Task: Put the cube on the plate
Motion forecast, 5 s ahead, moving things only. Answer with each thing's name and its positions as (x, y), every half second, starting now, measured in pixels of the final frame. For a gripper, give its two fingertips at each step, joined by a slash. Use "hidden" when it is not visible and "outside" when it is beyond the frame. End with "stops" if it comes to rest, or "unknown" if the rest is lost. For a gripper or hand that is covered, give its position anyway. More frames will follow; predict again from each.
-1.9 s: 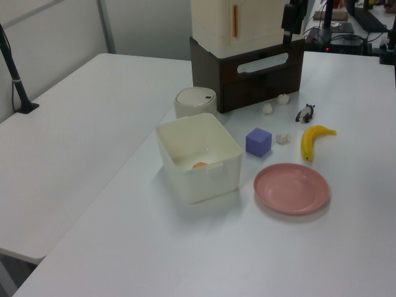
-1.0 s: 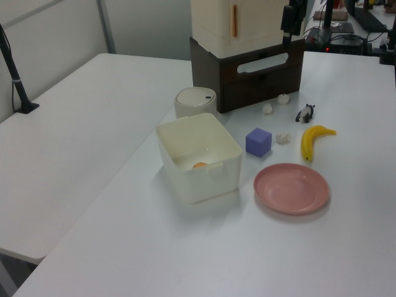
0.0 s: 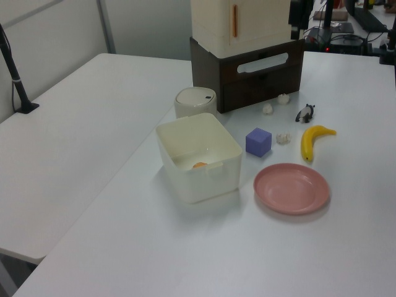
gripper: (304, 29)/(295, 39) (307, 27)/(300, 37) (288, 53)/(277, 67) (274, 85)/(262, 99) (269, 106)/(256, 122) (266, 124)/(254, 140) (264, 132)/(256, 144) (261, 137)/(259, 140) (263, 132)/(258, 141) (266, 115)/(253, 132) (262, 117)/(249, 134)

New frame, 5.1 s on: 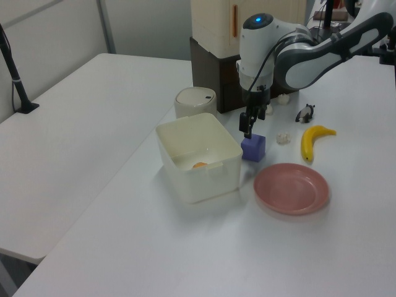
purple cube: (253, 147) (253, 147) (255, 145) (256, 145) (259, 151) (269, 167) (274, 175) (277, 180) stops
gripper: (261, 119)/(249, 136) (263, 127)/(250, 146) (265, 132)/(252, 151) (262, 138)/(254, 149) (265, 143)/(257, 156) (277, 158)/(269, 173) (282, 155)/(269, 180) (276, 133)/(259, 155) (278, 84)/(261, 100) (303, 17)/(283, 28) (317, 2)/(297, 10)

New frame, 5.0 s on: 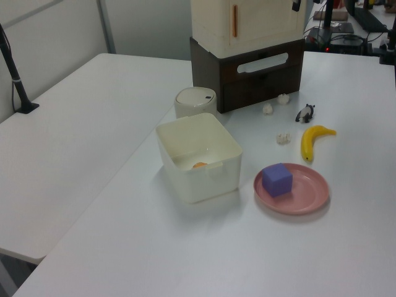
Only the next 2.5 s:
gripper: (317, 2)/(297, 10) outside/(303, 5) (313, 6)/(295, 12) (307, 24)/(291, 32) (305, 25)/(292, 33) (305, 27)/(293, 35)

